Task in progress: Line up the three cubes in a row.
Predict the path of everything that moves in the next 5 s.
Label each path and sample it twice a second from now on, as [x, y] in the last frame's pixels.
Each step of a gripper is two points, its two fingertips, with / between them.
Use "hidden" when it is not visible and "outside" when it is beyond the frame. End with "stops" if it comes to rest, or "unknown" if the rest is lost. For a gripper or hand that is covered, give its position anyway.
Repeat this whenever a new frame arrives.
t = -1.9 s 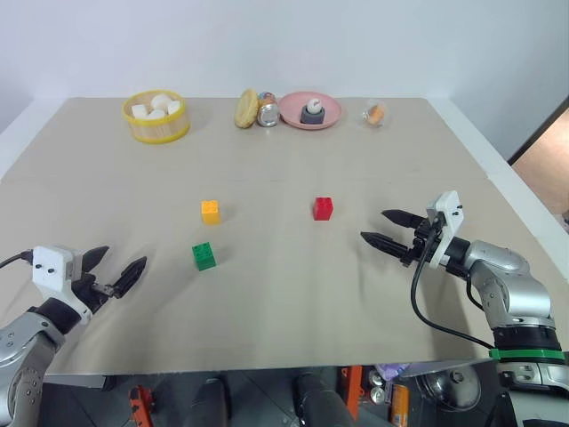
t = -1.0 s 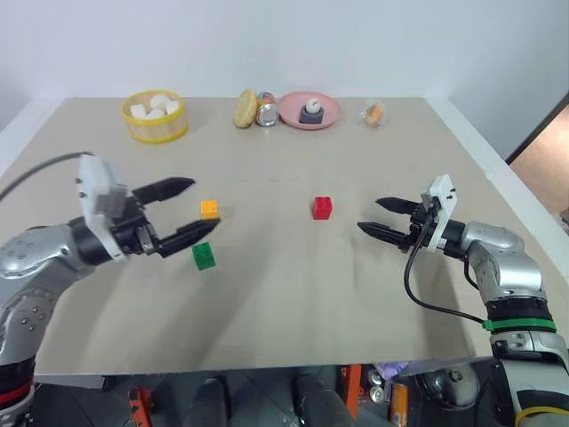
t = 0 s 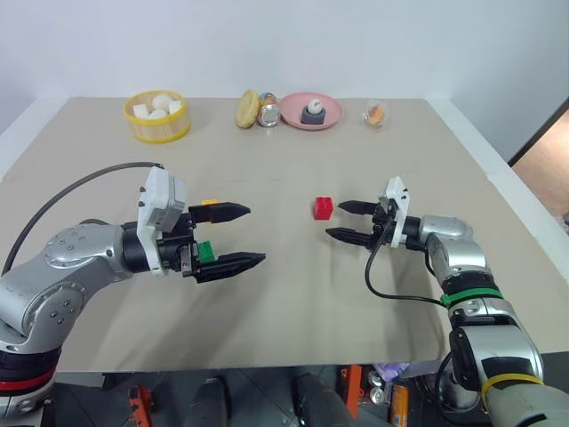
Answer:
red cube: [323, 208] [324, 209] [325, 209] [321, 208] [316, 206] [310, 205] [312, 205] [314, 204] [317, 203] [320, 213] [320, 247]
left gripper: [251, 210]/[266, 255] [253, 206]/[270, 250] [256, 202]/[274, 244] [259, 199]/[277, 240] [262, 198]/[281, 238] [265, 197]/[284, 236] [263, 199]/[284, 236] [255, 194]/[276, 230] [245, 187]/[268, 221] [224, 201]/[244, 233] [214, 232]/[230, 269]
right gripper: [337, 206]/[325, 230] [351, 208]/[332, 229] [365, 211]/[340, 227] [358, 215]/[330, 228] [343, 213]/[315, 224] [329, 211]/[300, 219] [321, 204]/[290, 213] [322, 203]/[295, 211] [325, 203]/[303, 209] [326, 212]/[309, 221] [325, 239]/[314, 260]

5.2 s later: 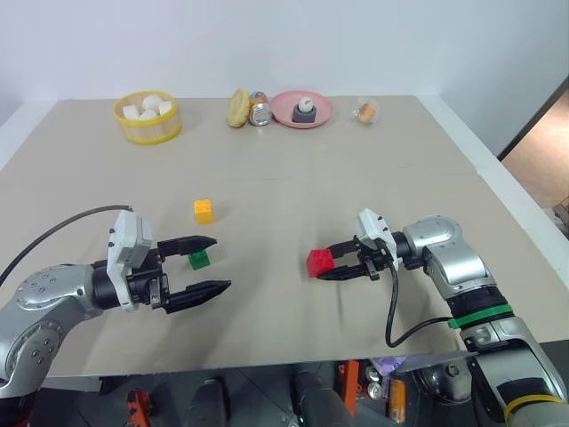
red cube: [320, 263] [330, 272] [331, 272] [332, 272] [333, 273] [335, 275] stops
green cube: [198, 255] [198, 254] [199, 254] [199, 254] [200, 254] [202, 254] [204, 254] [203, 254] [203, 254] [204, 253] [216, 257]
left gripper: [217, 241]/[232, 282] [222, 258]/[232, 306] [226, 252]/[237, 299] [229, 248]/[240, 295] [217, 237]/[231, 279] [180, 231]/[202, 264] [142, 245]/[170, 270] [176, 264]/[194, 297] [188, 242]/[204, 273] [201, 243]/[216, 267] [214, 251]/[226, 267]
right gripper: [324, 252]/[317, 277] [332, 261]/[325, 286] [332, 261]/[326, 286] [333, 262]/[327, 286] [354, 252]/[355, 286] [369, 219]/[368, 250] [337, 171]/[334, 200] [314, 188]/[316, 223] [312, 193]/[315, 231] [314, 191]/[315, 229] [319, 193]/[321, 232]

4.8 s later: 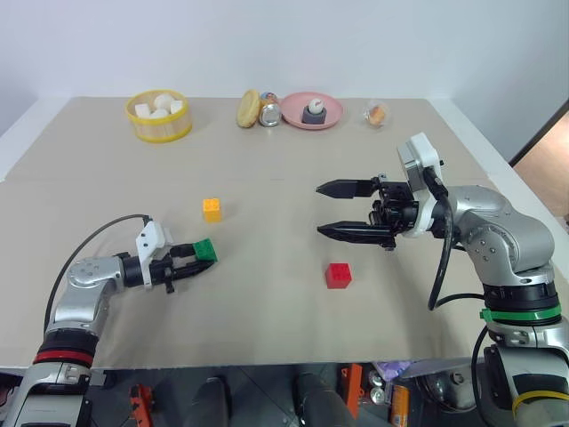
green cube: [205, 252] [233, 264] [264, 269] [291, 274] stops
left gripper: [203, 247]/[215, 261] [230, 257]/[242, 276] [261, 262]/[271, 281] [289, 266]/[297, 286] [290, 269]/[297, 289] [290, 269]/[297, 289] [293, 264]/[296, 300] [269, 254]/[277, 291] [235, 238]/[252, 267] [201, 221]/[226, 242] [199, 212]/[226, 231]
right gripper: [315, 190]/[317, 229] [325, 197]/[328, 238] [350, 214]/[351, 254] [370, 225]/[369, 265] [365, 222]/[364, 263] [364, 222]/[362, 262] [365, 217]/[363, 257] [360, 206]/[356, 245] [352, 191]/[346, 230] [344, 176]/[335, 214] [342, 172]/[332, 212]

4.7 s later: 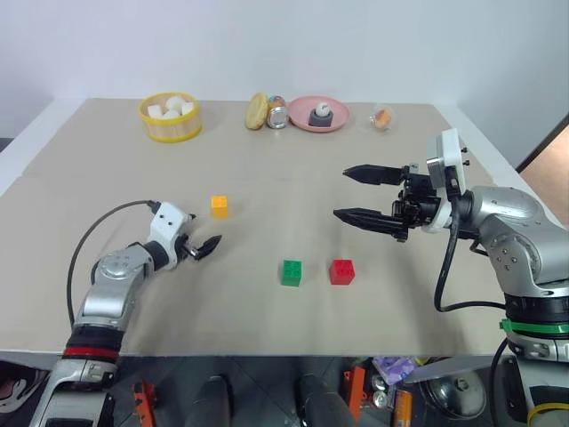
yellow cube: [219, 207] [219, 208] [220, 208] [220, 208] [220, 208] [219, 208] [218, 204] [221, 201] [224, 221] [228, 242] [232, 263]
left gripper: [196, 215]/[222, 235] [202, 210]/[229, 228] [208, 204]/[236, 222] [213, 200]/[243, 218] [209, 202]/[241, 216] [205, 204]/[239, 214] [209, 205]/[228, 210] [212, 201]/[229, 208] [220, 217]/[233, 232] [224, 236]/[236, 253] [228, 254]/[239, 275]
right gripper: [342, 173]/[333, 212] [341, 172]/[331, 211] [340, 172]/[330, 211] [338, 172]/[328, 211] [337, 172]/[327, 211] [336, 173]/[326, 211] [336, 174]/[326, 211] [337, 178]/[330, 217] [344, 194]/[344, 235] [348, 203]/[348, 244] [352, 212]/[352, 254]

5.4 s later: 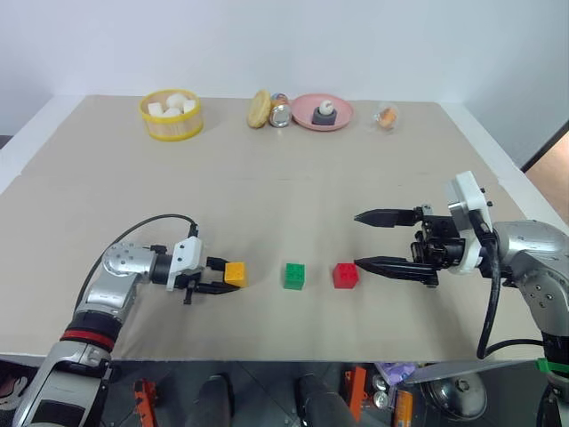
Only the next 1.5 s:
left gripper: [232, 265]/[241, 287] [244, 260]/[243, 302] [196, 244]/[203, 282] [160, 224]/[189, 237]
right gripper: [354, 218]/[353, 261] [354, 218]/[354, 260] [363, 210]/[361, 250] [418, 200]/[393, 210]

